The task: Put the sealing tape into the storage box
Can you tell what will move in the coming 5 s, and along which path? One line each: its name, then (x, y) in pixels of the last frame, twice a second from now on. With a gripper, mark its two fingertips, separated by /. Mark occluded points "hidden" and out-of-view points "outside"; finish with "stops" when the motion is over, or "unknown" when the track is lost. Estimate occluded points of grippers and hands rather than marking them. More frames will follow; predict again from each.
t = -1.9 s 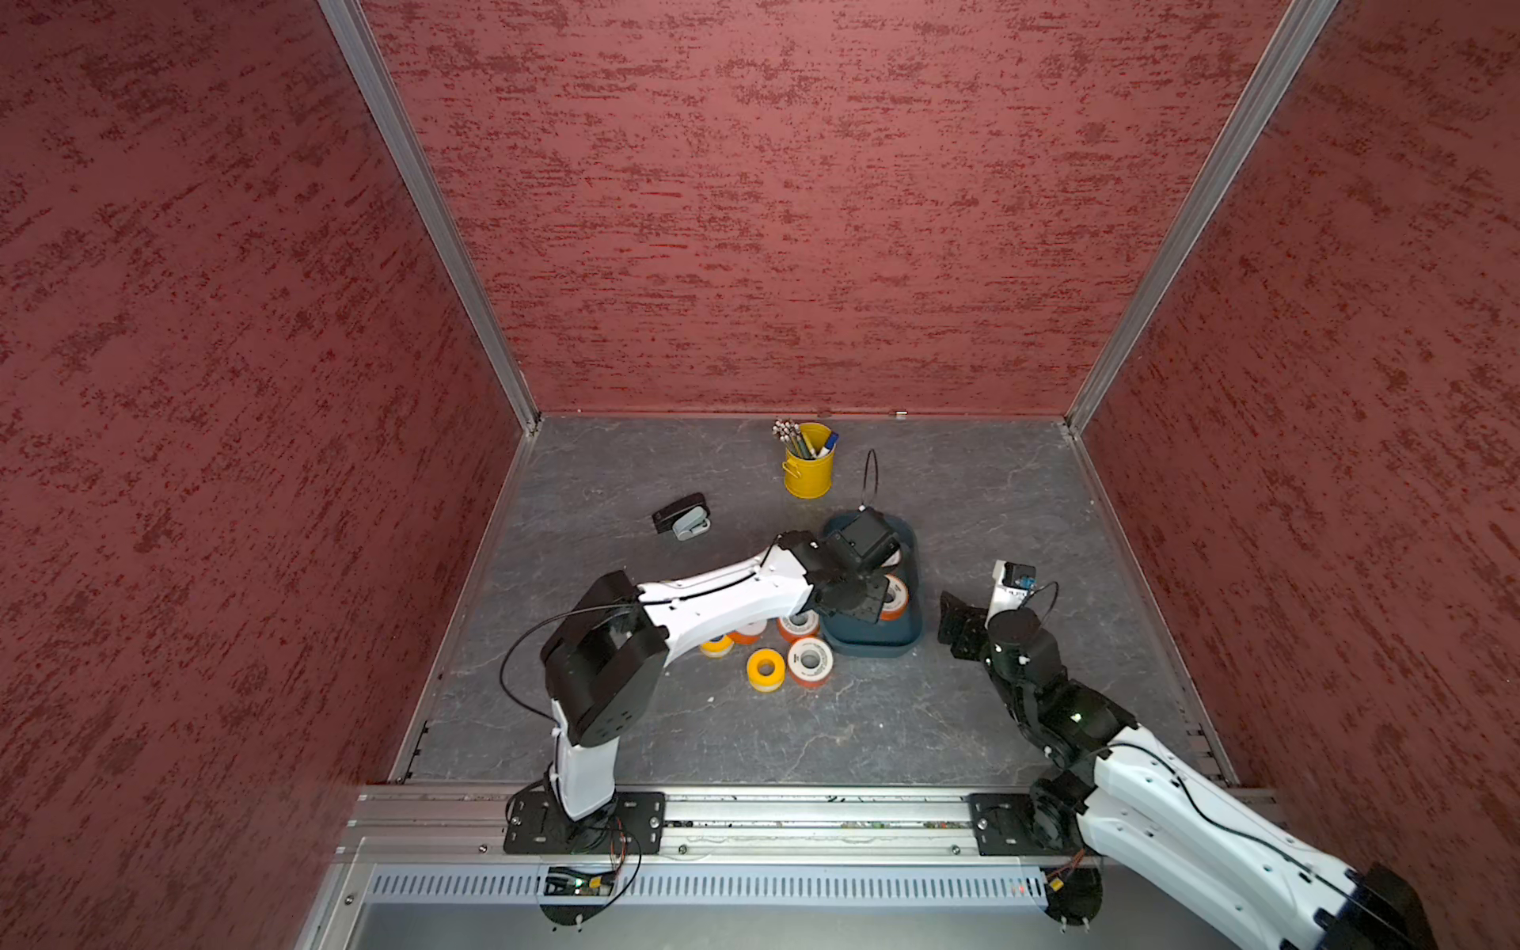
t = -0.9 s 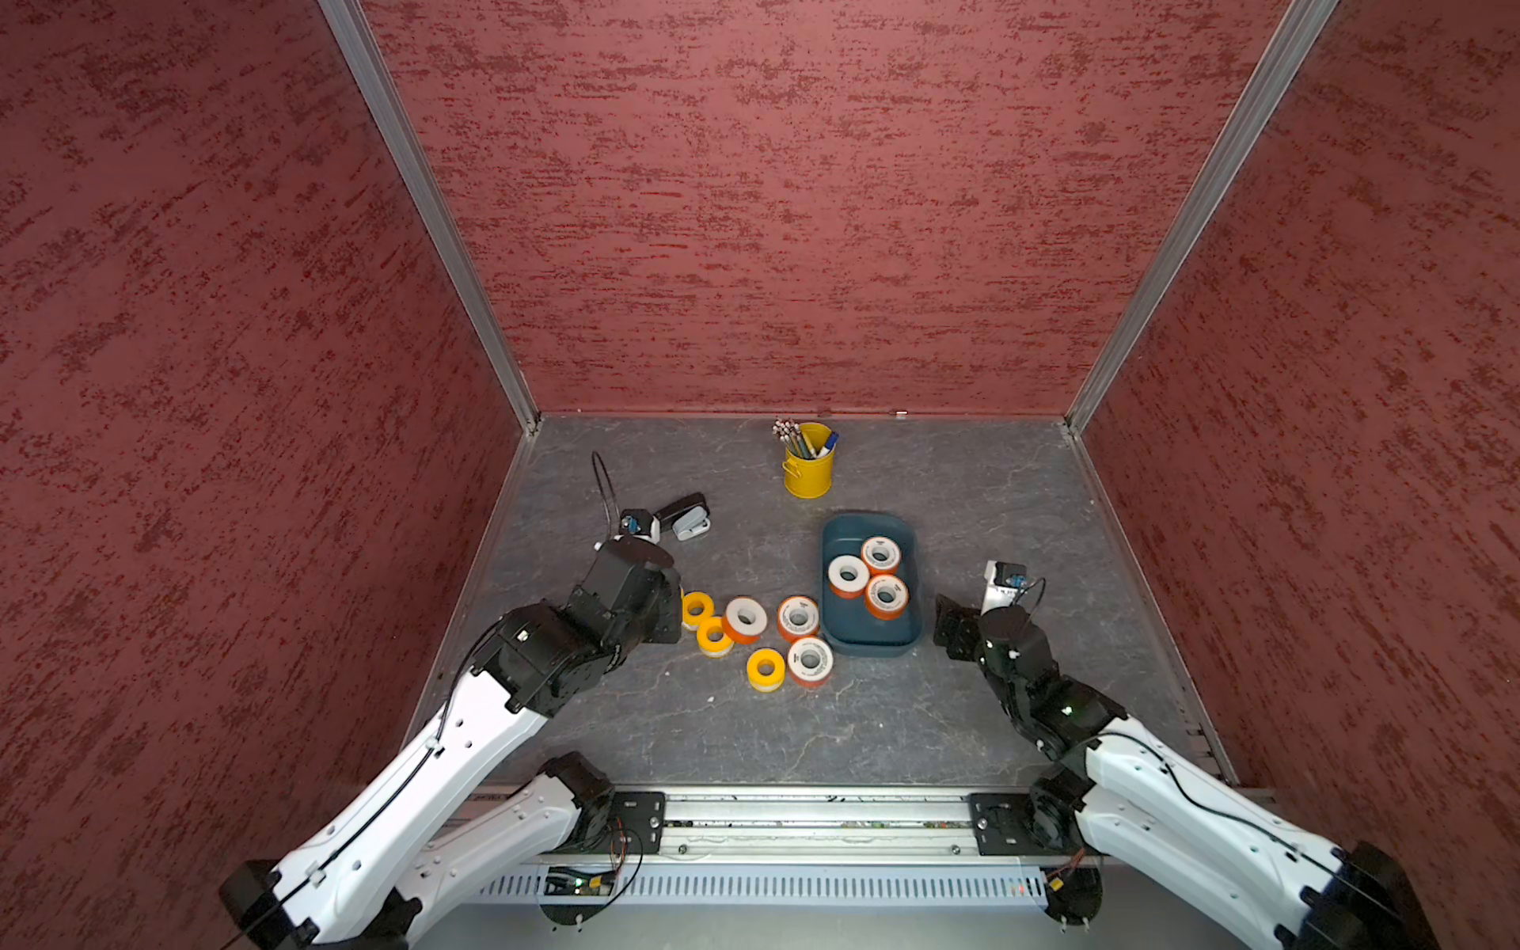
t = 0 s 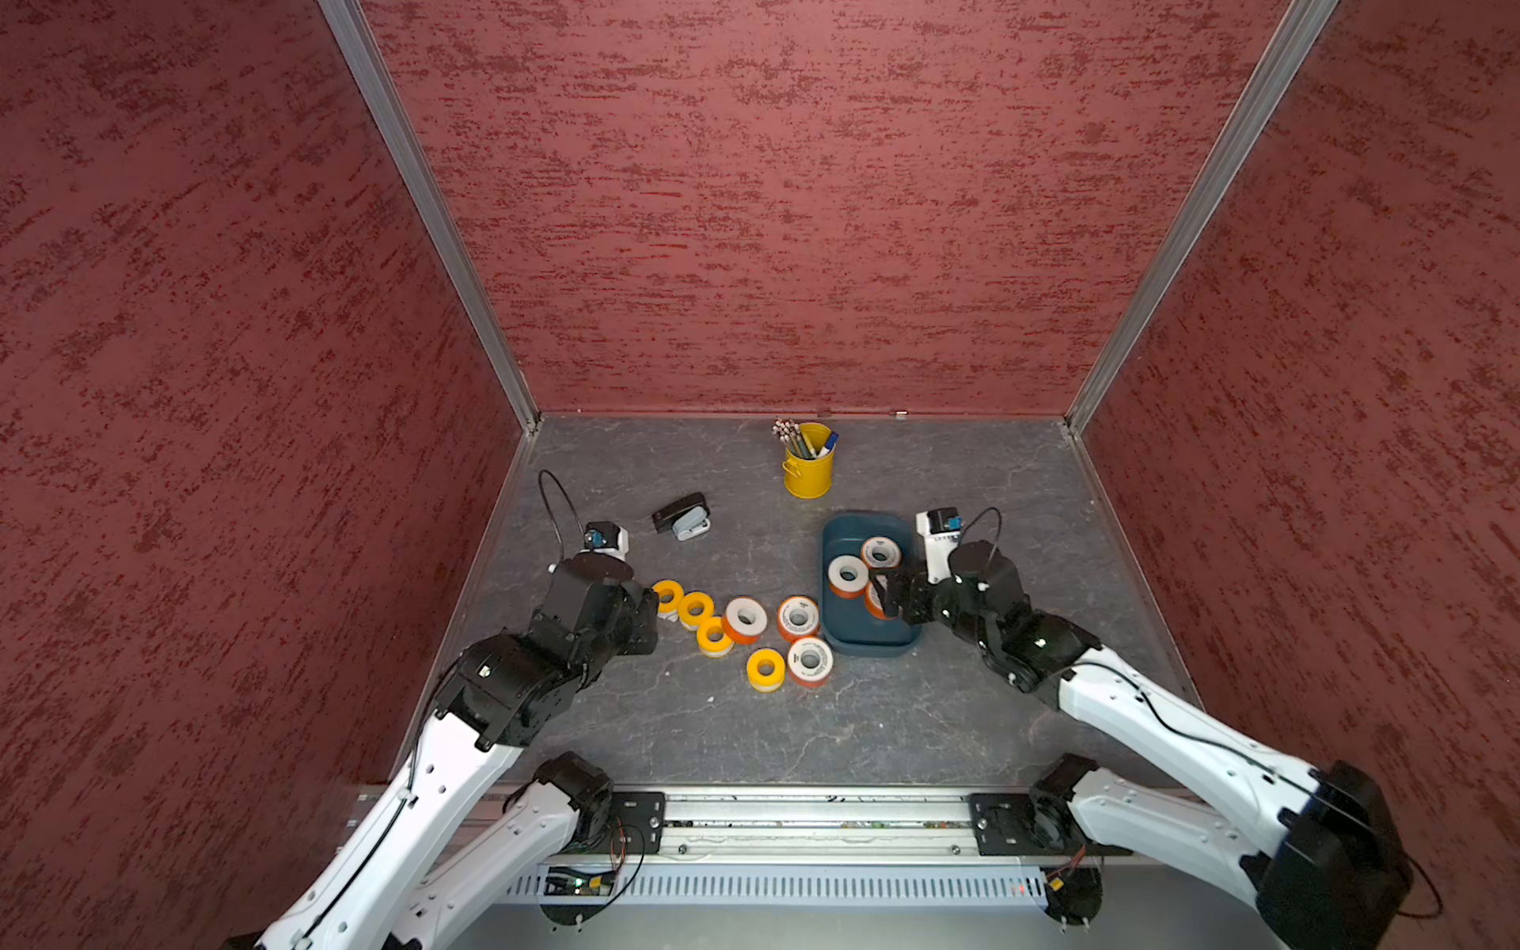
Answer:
orange and white tape roll: (746, 620) (746, 620) (746, 620) (746, 622) (746, 622) (746, 598) (810, 592) (841, 607) (859, 621) stops
robot's right gripper: (869, 573)/(913, 565) (728, 586)/(770, 563) (713, 608)/(755, 586) (721, 620)/(758, 599) (725, 622)/(756, 605) (724, 596)/(755, 578) (789, 583)/(824, 566) (839, 605)/(875, 592) stops

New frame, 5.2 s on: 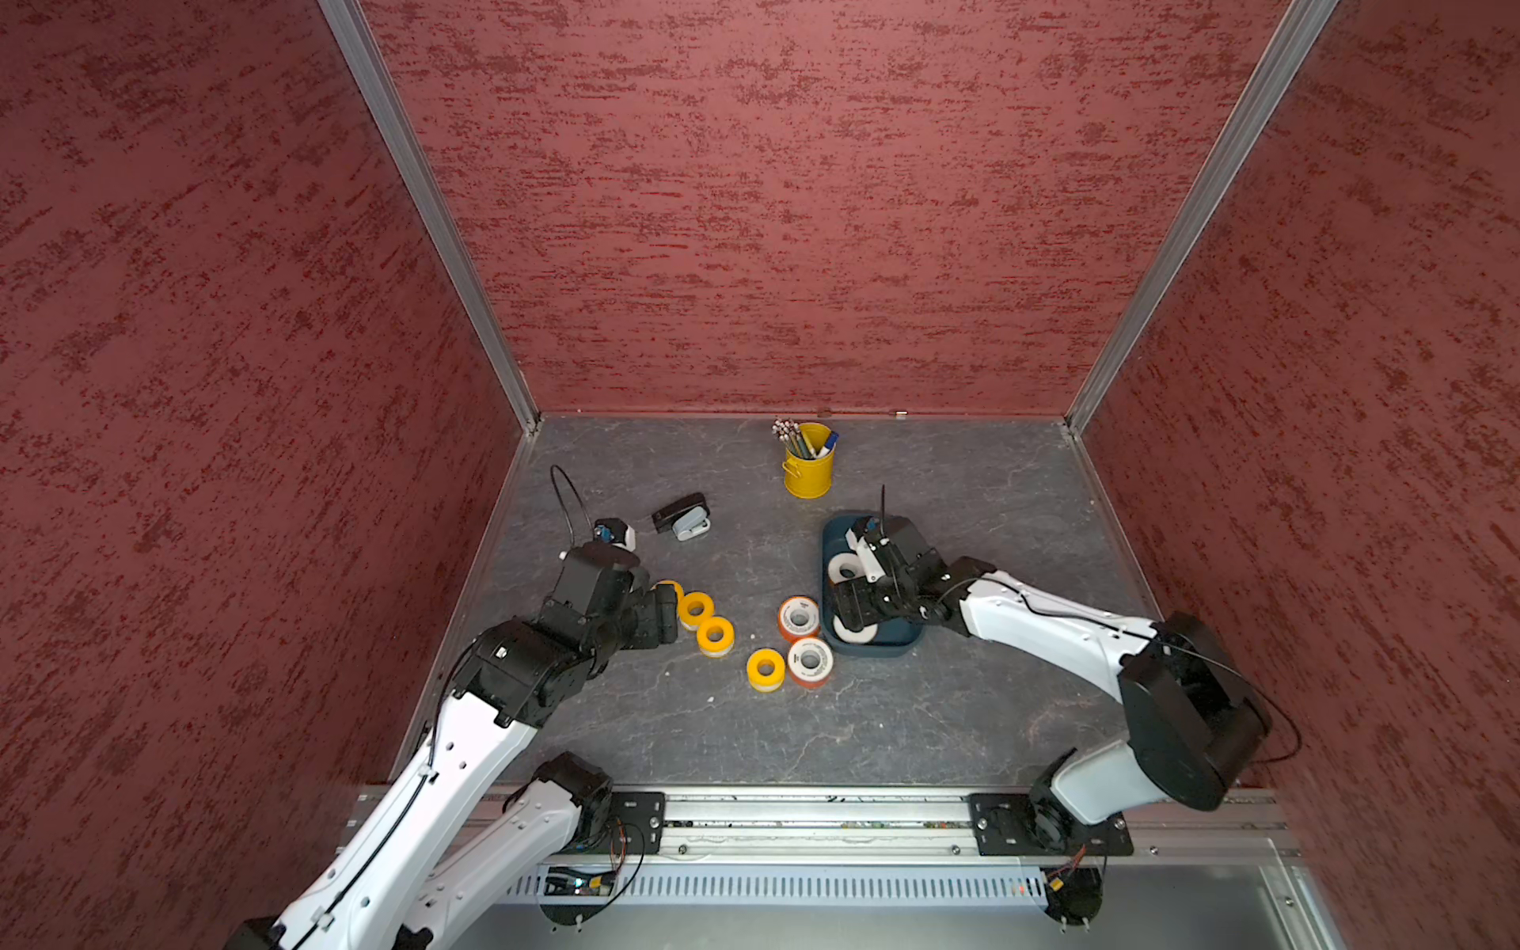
orange and white tape roll: (798, 617) (798, 617) (798, 617) (798, 617) (798, 617) (798, 617) (798, 619) (796, 620) (793, 620) (803, 580) (862, 551)
robot's left gripper: (616, 601)/(674, 599) (604, 600)/(672, 596) (602, 600)/(670, 596) (665, 604)/(721, 608) (753, 605)/(804, 617) (773, 607)/(821, 620) (776, 609)/(825, 623) (782, 610)/(828, 625) (777, 609)/(815, 621) (791, 565)/(832, 577) (845, 535)/(884, 547)
robot's right gripper: (833, 603)/(873, 591) (887, 615)/(931, 604) (923, 617)/(968, 614) stops

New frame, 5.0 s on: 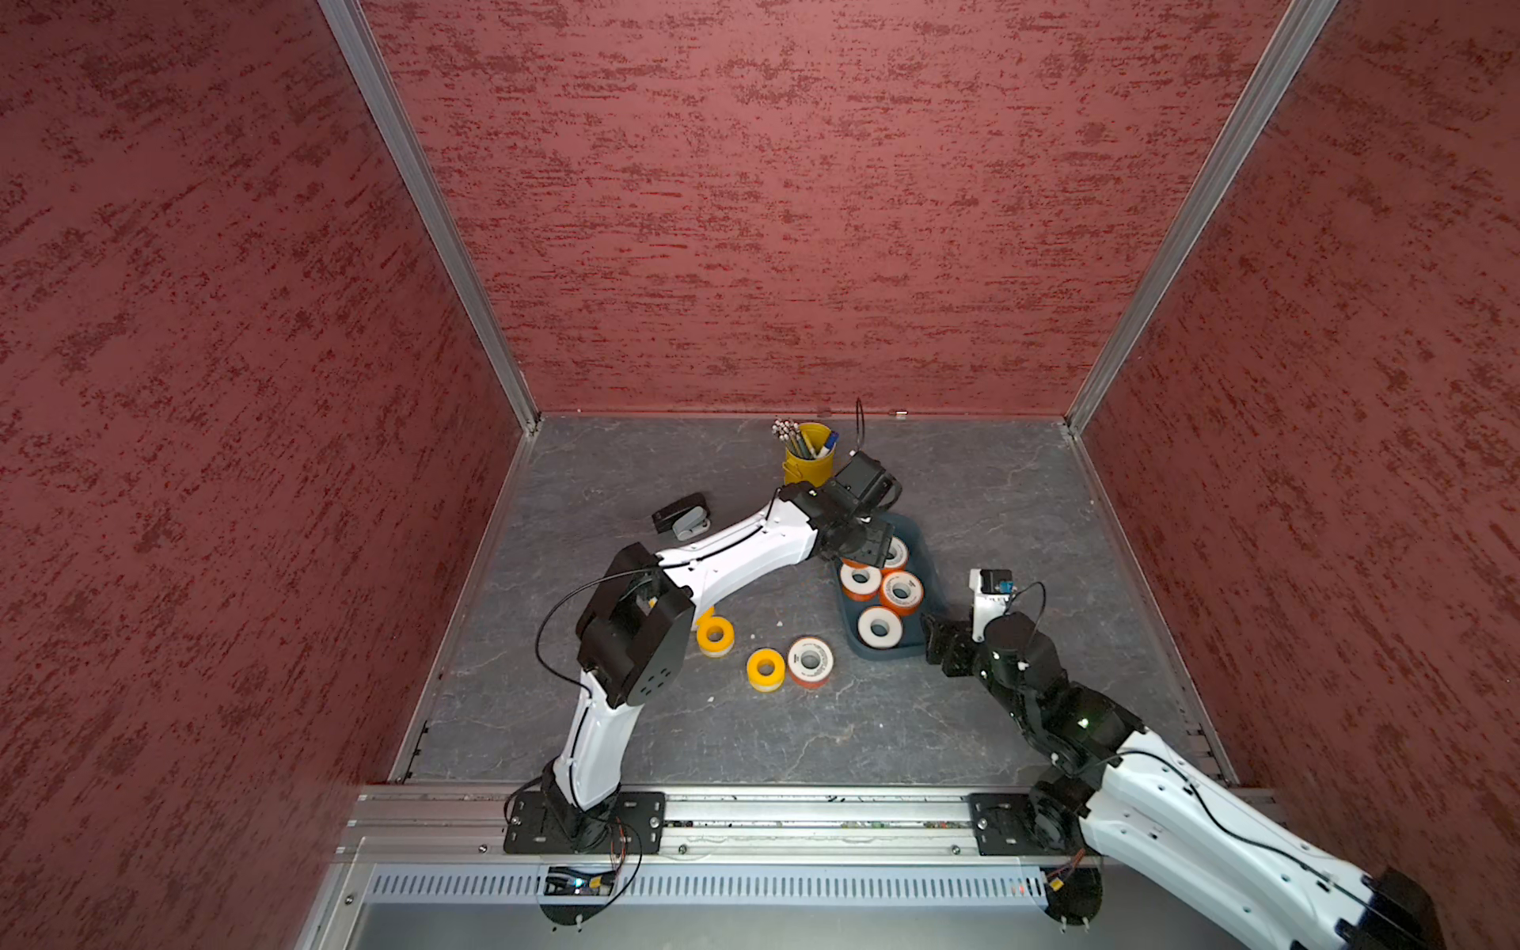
robot's left gripper: (845, 535)/(884, 547) (871, 528)/(908, 539) (874, 531)/(911, 542) (874, 534)/(911, 545) (871, 531)/(916, 545) (868, 523)/(913, 537) (829, 494)/(882, 509) (727, 528)/(786, 542) (640, 592)/(702, 600) (623, 605)/(686, 613) (619, 606)/(683, 614)
robot's right gripper: (923, 615)/(969, 612) (922, 614)/(968, 611) (921, 615)/(967, 612) (920, 615)/(967, 613) (920, 615)/(967, 613) (920, 615)/(967, 613) (920, 615)/(967, 613) (920, 616)/(967, 613) (919, 617)/(966, 615) (918, 620)/(965, 617) (885, 599)/(929, 589)

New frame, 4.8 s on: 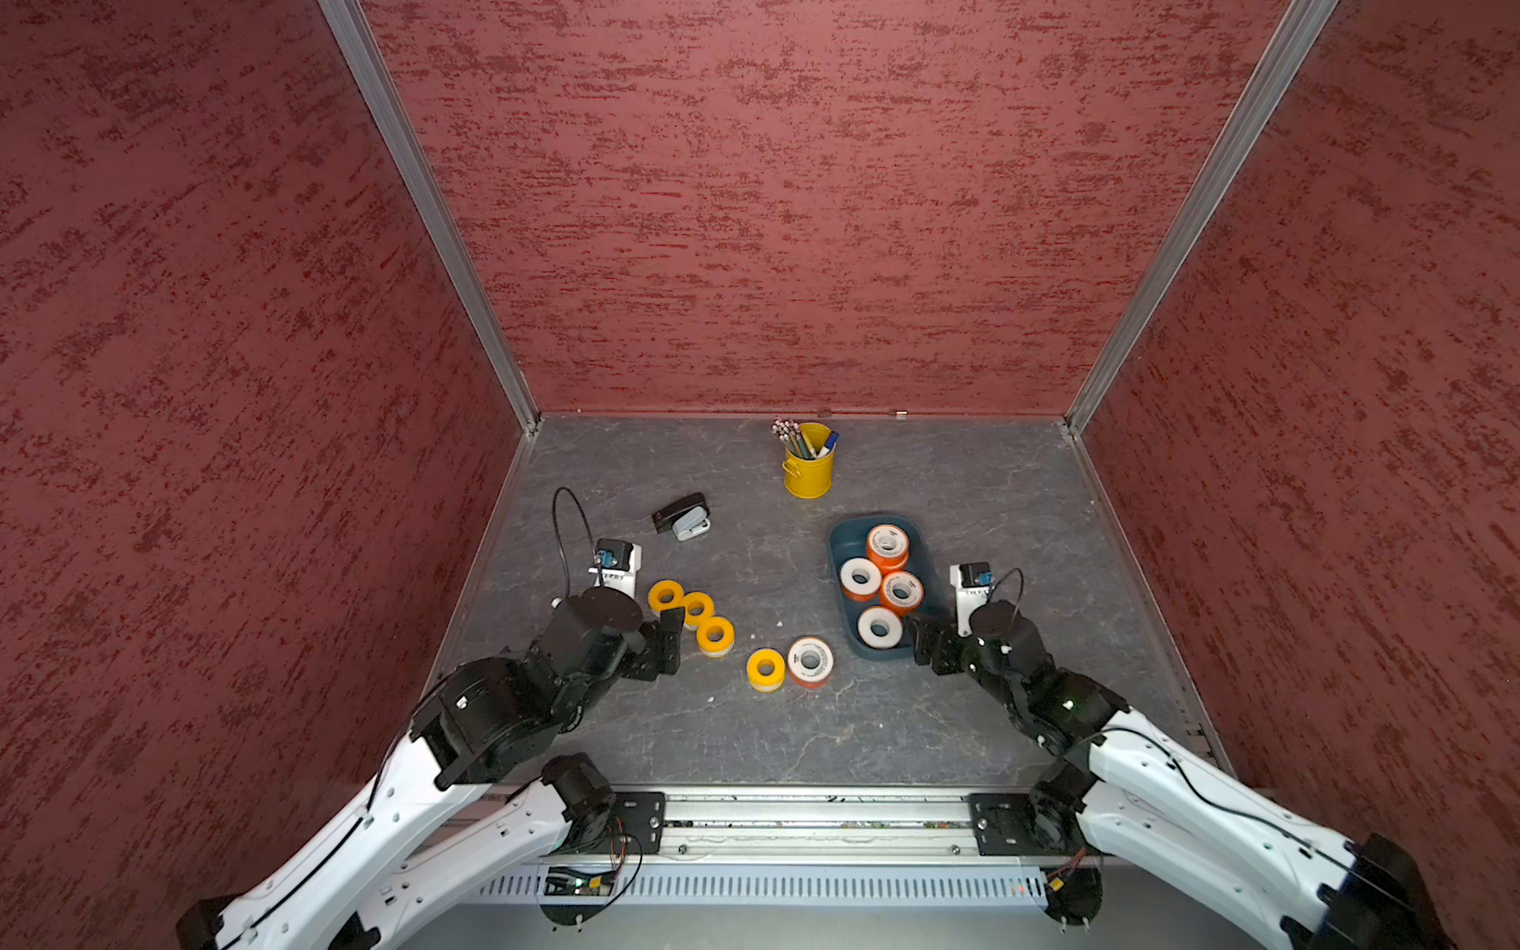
orange and white tape roll: (810, 663) (810, 663) (810, 663) (810, 663) (810, 663) (812, 665) (810, 665) (804, 646) (836, 597) (860, 568) (862, 570)
robot's right gripper: (907, 618)/(954, 611) (829, 585)/(869, 569) (776, 631)/(811, 599) (782, 658)/(810, 617) (791, 669)/(816, 625) (793, 680)/(816, 636) (795, 683)/(814, 647) (783, 661)/(806, 623) (815, 600)/(848, 573) (849, 571)/(886, 559) (847, 574)/(884, 564)

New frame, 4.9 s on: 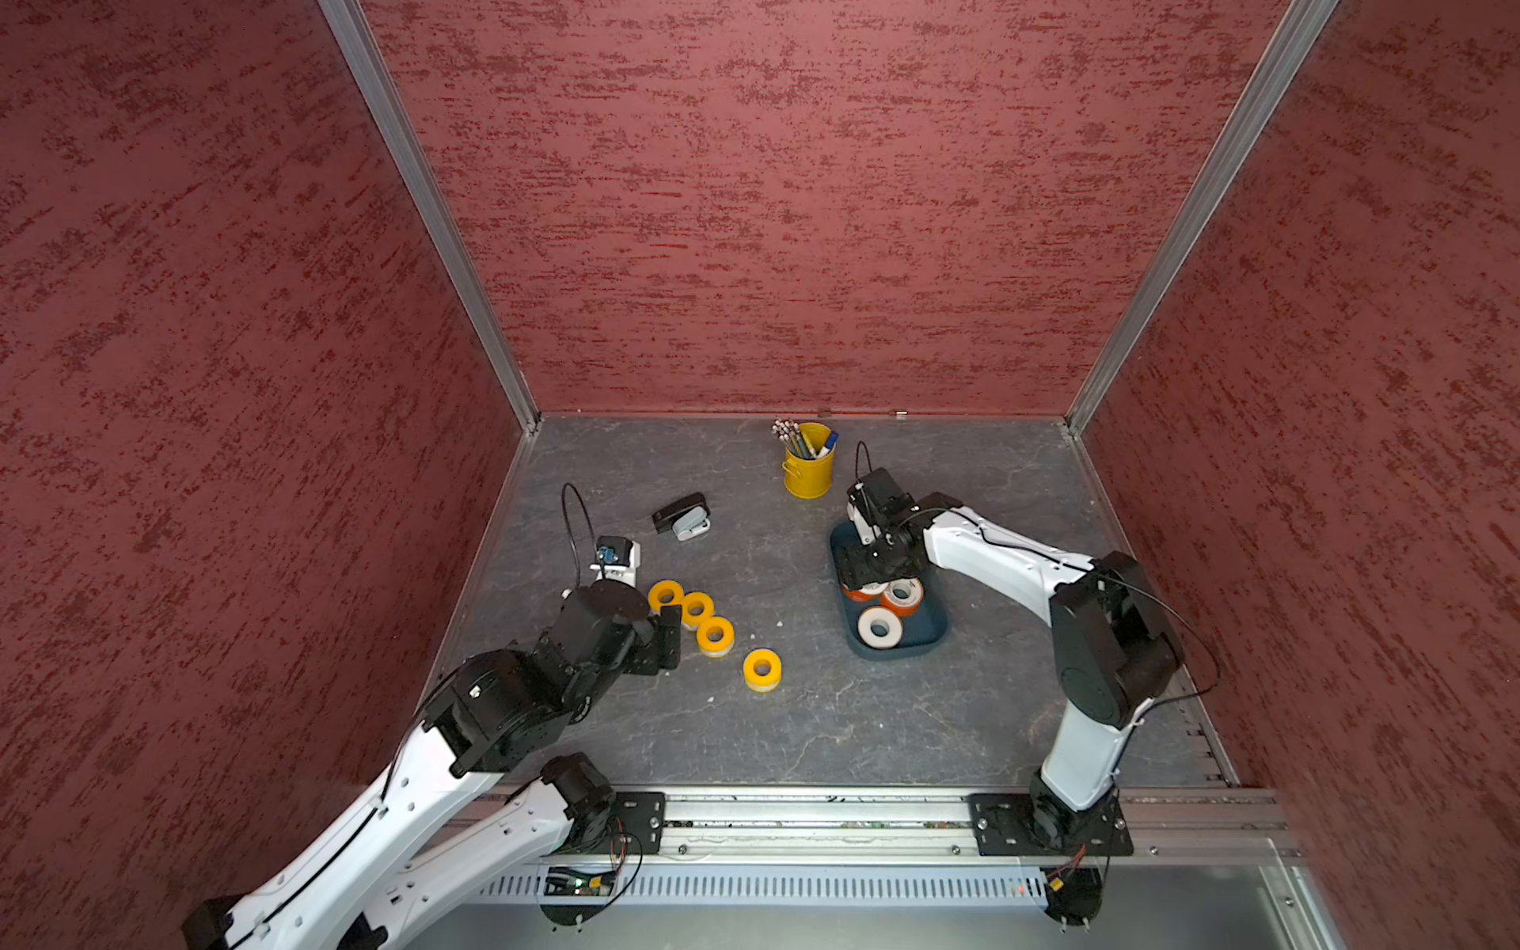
robot's right gripper: (848, 575)/(885, 565) (844, 573)/(881, 563) (843, 571)/(879, 562) (844, 568)/(881, 559) (843, 568)/(883, 558) (841, 565)/(881, 555) (854, 562)/(890, 553) (878, 588)/(886, 586) (869, 589)/(876, 587) (869, 583)/(880, 580) (905, 603)/(928, 599)

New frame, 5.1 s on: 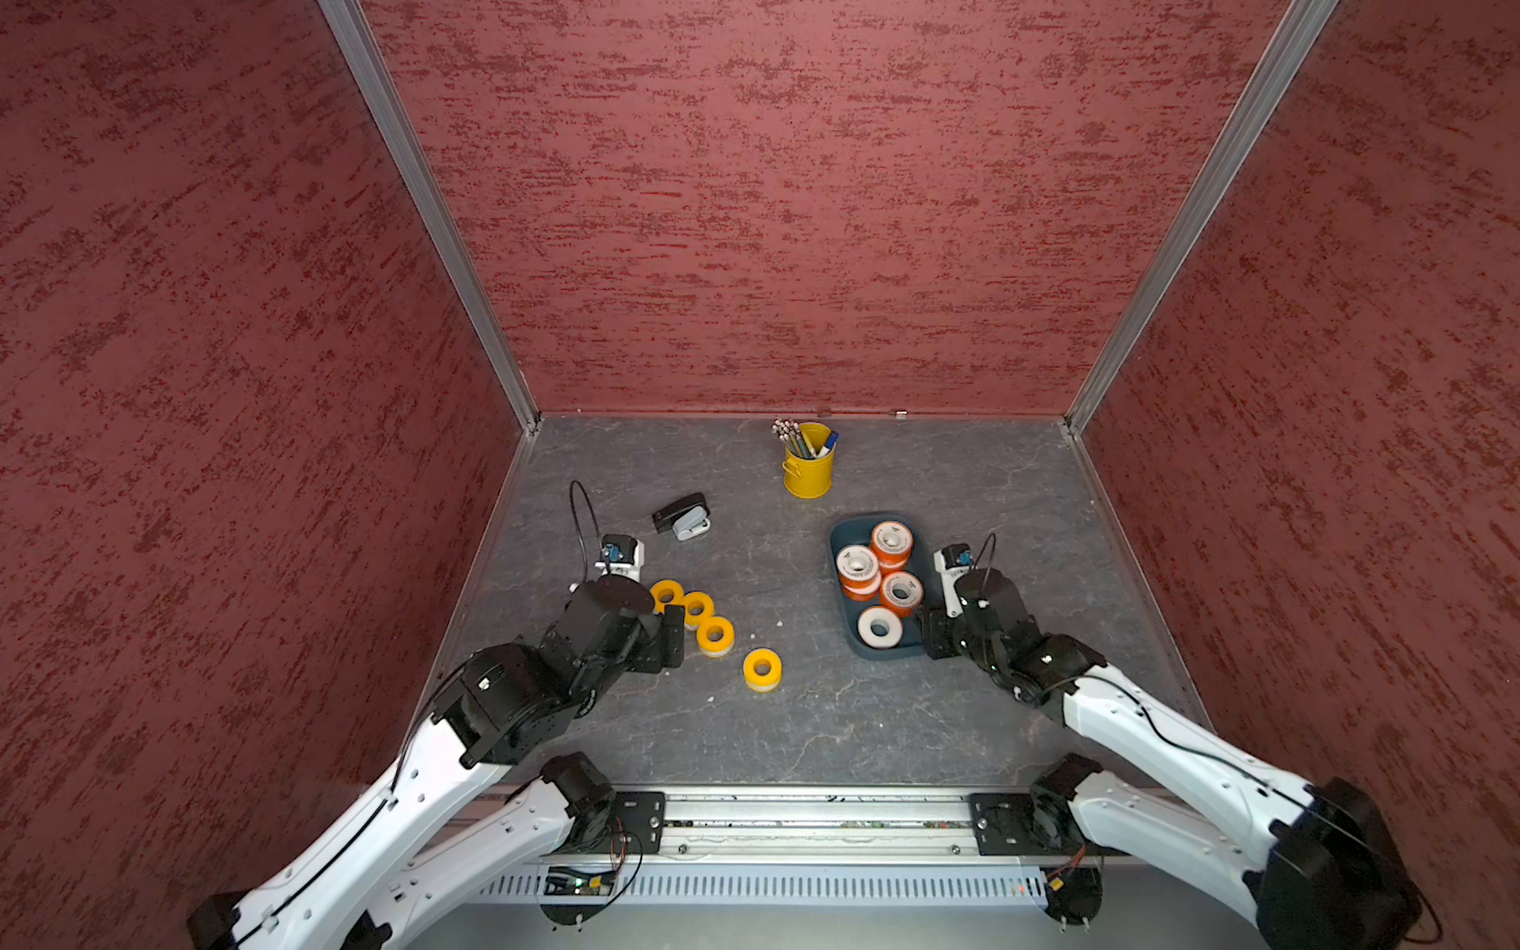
robot's left gripper: (619, 607)/(683, 612) (609, 607)/(679, 611) (634, 616)/(695, 600) (652, 593)/(702, 572) (643, 588)/(693, 568) (642, 582)/(692, 562) (640, 605)/(687, 588) (645, 601)/(681, 590) (649, 597)/(680, 587) (695, 553)/(727, 548) (869, 544)/(902, 550)

